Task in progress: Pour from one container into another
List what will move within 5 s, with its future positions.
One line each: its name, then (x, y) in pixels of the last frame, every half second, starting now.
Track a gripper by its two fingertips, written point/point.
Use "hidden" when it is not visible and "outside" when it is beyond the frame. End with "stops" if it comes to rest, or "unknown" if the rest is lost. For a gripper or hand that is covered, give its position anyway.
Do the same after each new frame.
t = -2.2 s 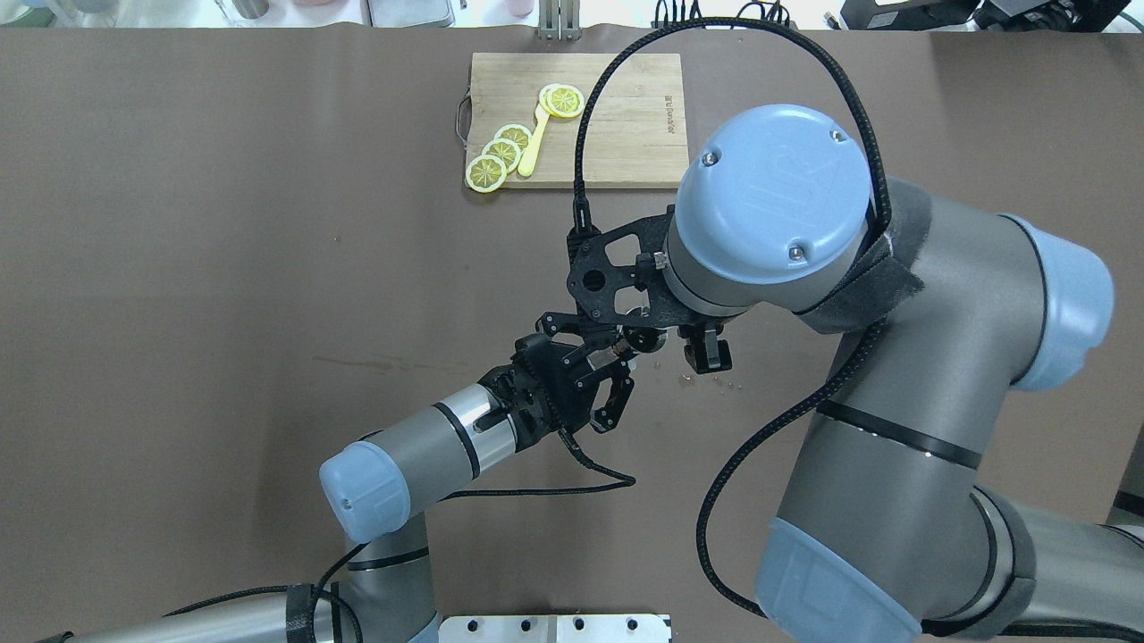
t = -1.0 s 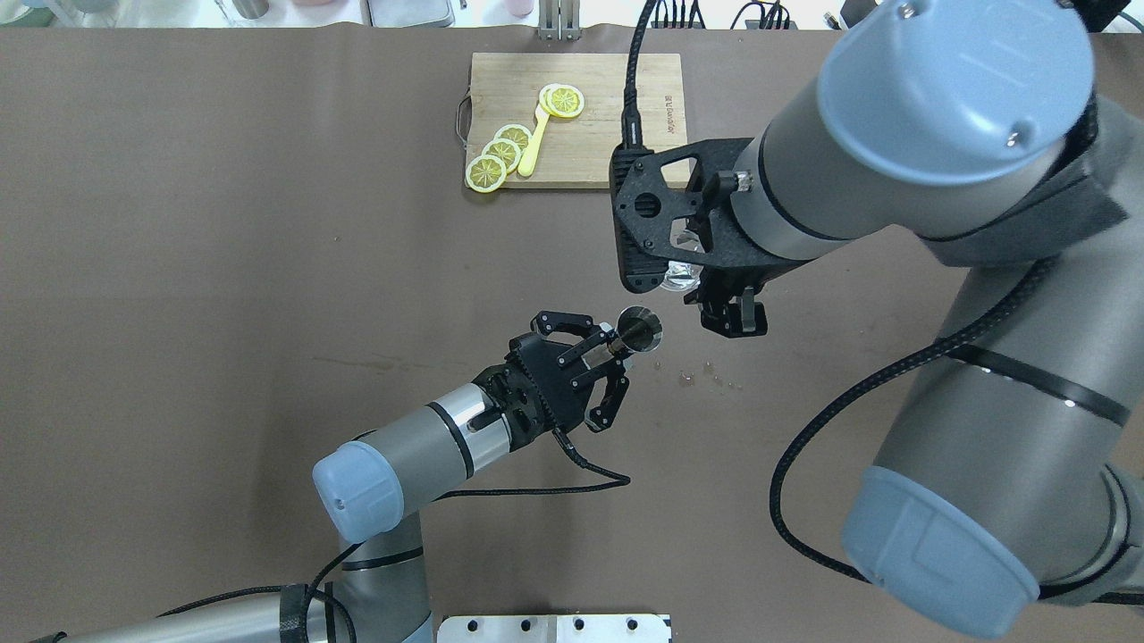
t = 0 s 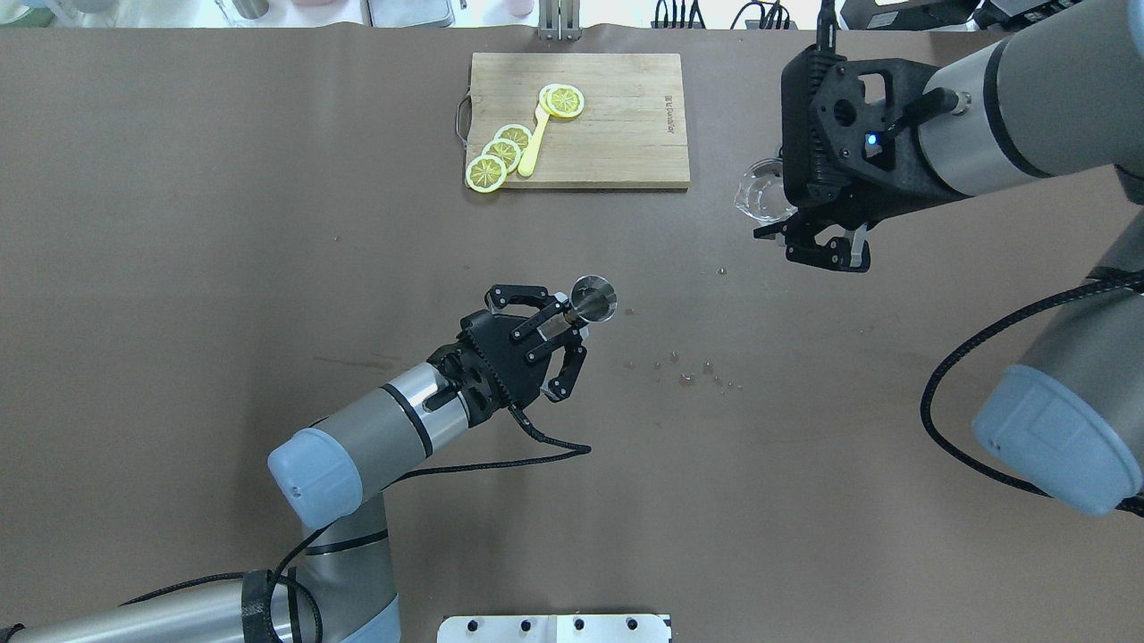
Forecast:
steel jigger: (594, 300) (525, 274) (473, 269) (420, 258) (364, 238) (329, 213) (287, 197) (236, 203) (208, 222) (197, 236) (193, 241)
small clear glass cup: (767, 191) (817, 194) (850, 194) (895, 197) (953, 204) (978, 227) (989, 245) (975, 249) (941, 249) (905, 254) (878, 258)
robot's left gripper: (588, 294)/(598, 309) (526, 265)/(536, 280) (456, 259)/(467, 274) (408, 231)/(421, 245) (376, 232)/(388, 245) (354, 218)/(368, 229) (308, 184)/(324, 190) (246, 193)/(264, 195) (217, 211)/(233, 209) (208, 225)/(224, 222) (200, 230)/(216, 226)
robot's right gripper: (753, 233)/(751, 180) (790, 232)/(794, 181) (829, 226)/(839, 178) (879, 214)/(888, 171) (931, 222)/(937, 183) (957, 244)/(962, 208) (975, 266)/(979, 233) (961, 267)/(963, 235) (930, 266)/(929, 235) (893, 275)/(890, 244) (861, 276)/(858, 244)

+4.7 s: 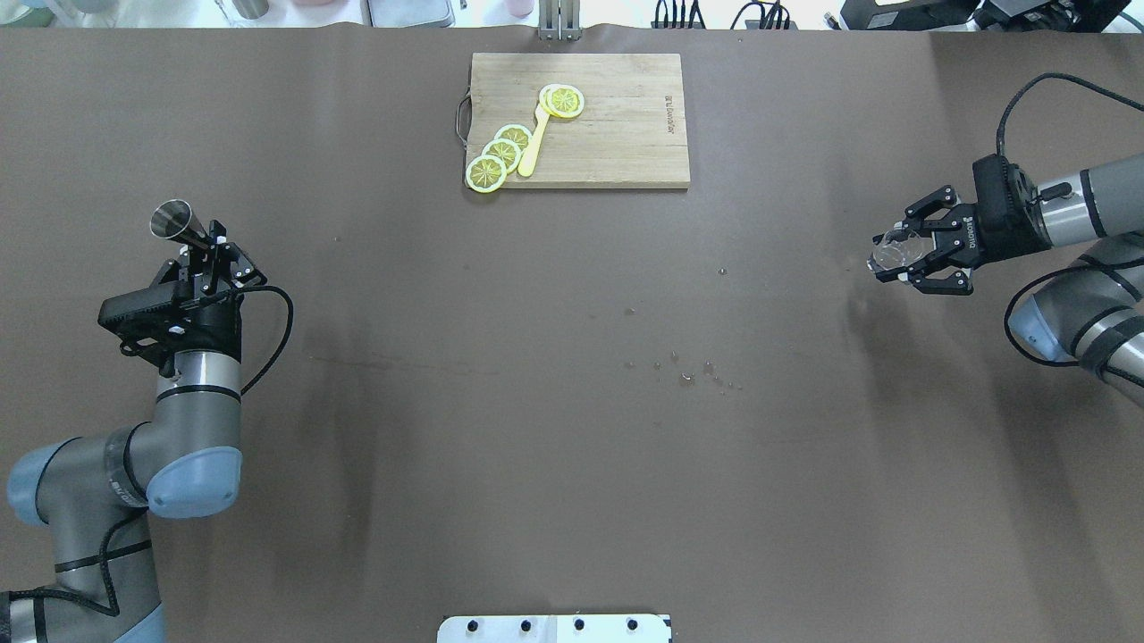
steel jigger: (195, 239) (199, 242) (233, 249) (238, 252) (239, 252) (247, 252) (253, 252) (260, 254) (265, 259) (268, 263) (274, 263)
small clear glass cup: (892, 255) (867, 260) (827, 267) (814, 275) (809, 274) (808, 268) (812, 261) stops
robot's left gripper: (203, 227)/(219, 223) (203, 233)/(220, 229) (235, 236)/(250, 232) (239, 236)/(255, 232) (237, 237)/(252, 233) (249, 237)/(264, 233) (257, 237)/(272, 233) (260, 239)/(275, 235) (265, 245)/(280, 241) (267, 249)/(283, 245) (263, 253)/(289, 246)
robot's right gripper: (882, 275)/(879, 243) (850, 276)/(848, 245) (822, 277)/(820, 246) (808, 283)/(806, 253) (802, 284)/(801, 253) (799, 282)/(799, 249) (803, 288)/(802, 242) (804, 288)/(803, 241) (809, 286)/(810, 237) (812, 279)/(813, 230) (818, 259)/(821, 209)

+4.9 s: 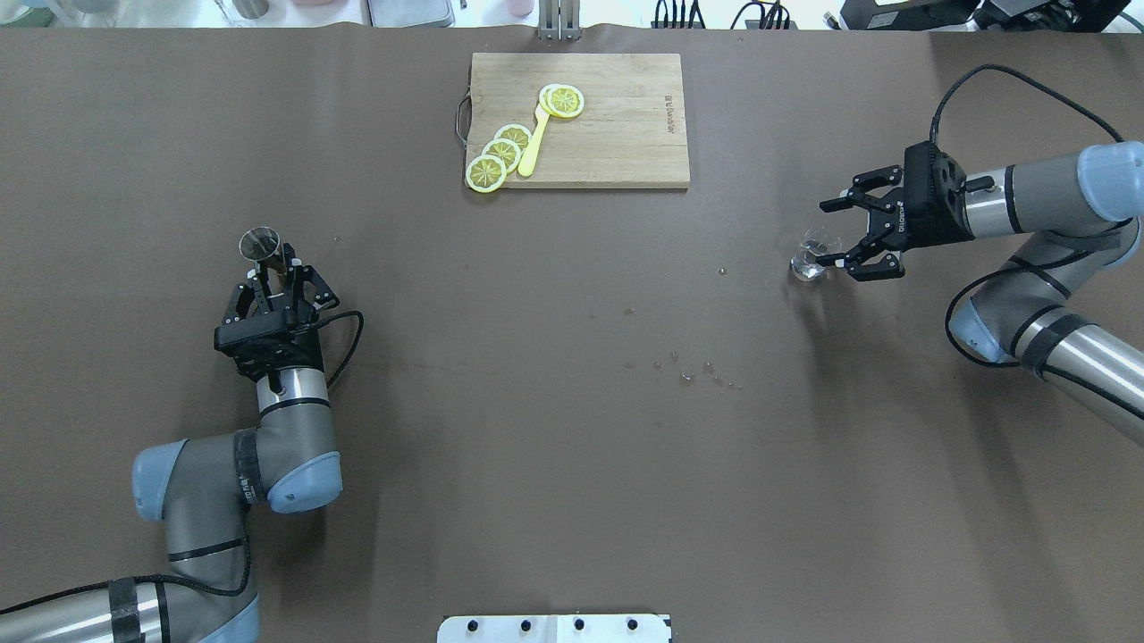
robot's left gripper: (263, 253)/(289, 246) (248, 263)/(306, 249) (251, 270)/(318, 254) (230, 291)/(302, 278) (204, 296)/(280, 285) (196, 280)/(280, 272) (215, 240)/(303, 242) (220, 150)/(303, 162) (206, 110)/(280, 123) (118, 107)/(188, 106) outside/(61, 89)
robot's right gripper: (816, 263)/(819, 213) (830, 229)/(838, 169) (836, 215)/(846, 156) (845, 196)/(860, 141) (865, 179)/(888, 132) (906, 174)/(939, 142) (955, 184)/(998, 163) (998, 186)/(1045, 168) (1071, 174)/(1130, 166) outside outside

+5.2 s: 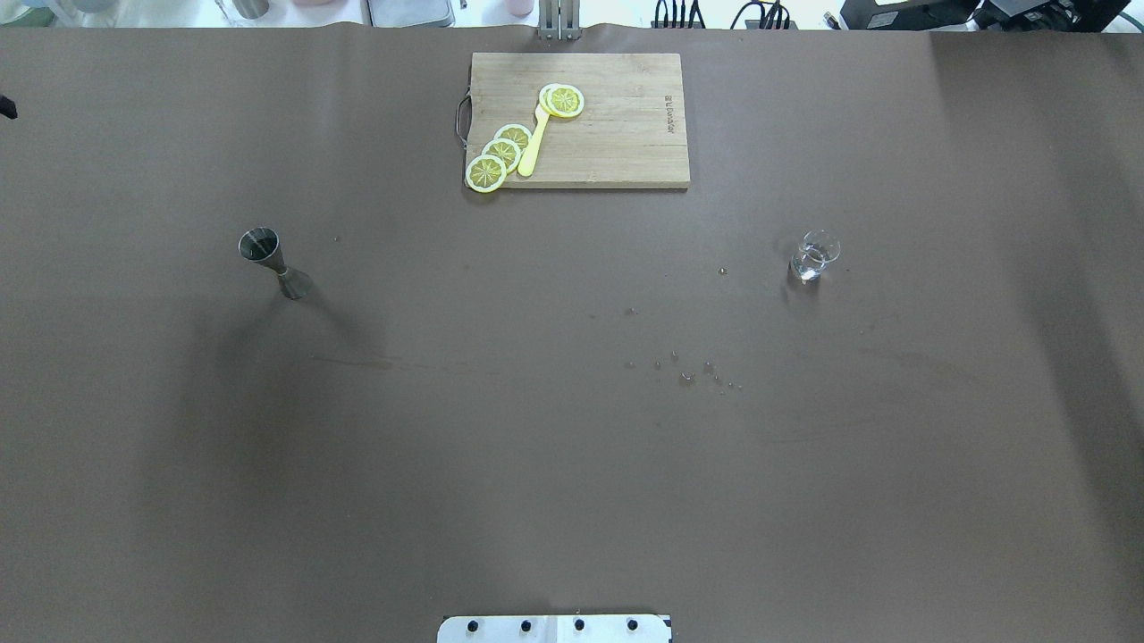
robot's left gripper: outside/(16, 114) outside outside outside outside outside stops

